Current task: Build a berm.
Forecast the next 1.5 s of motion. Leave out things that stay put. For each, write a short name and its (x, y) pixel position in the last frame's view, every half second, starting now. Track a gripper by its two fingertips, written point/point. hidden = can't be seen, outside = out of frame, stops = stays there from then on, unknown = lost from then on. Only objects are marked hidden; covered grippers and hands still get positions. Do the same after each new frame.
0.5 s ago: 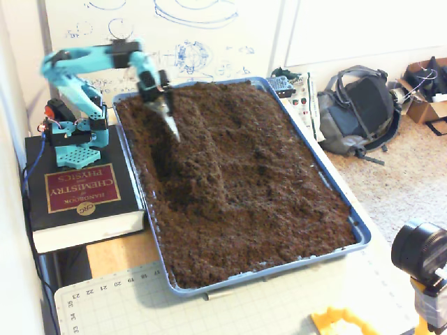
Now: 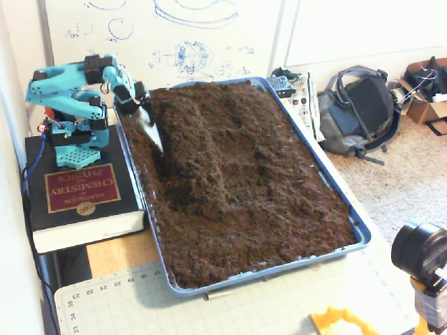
robot gripper with scoop: (162, 152)/(163, 149) (157, 161)/(159, 158) (157, 165)/(159, 162) (157, 167)/(159, 163)

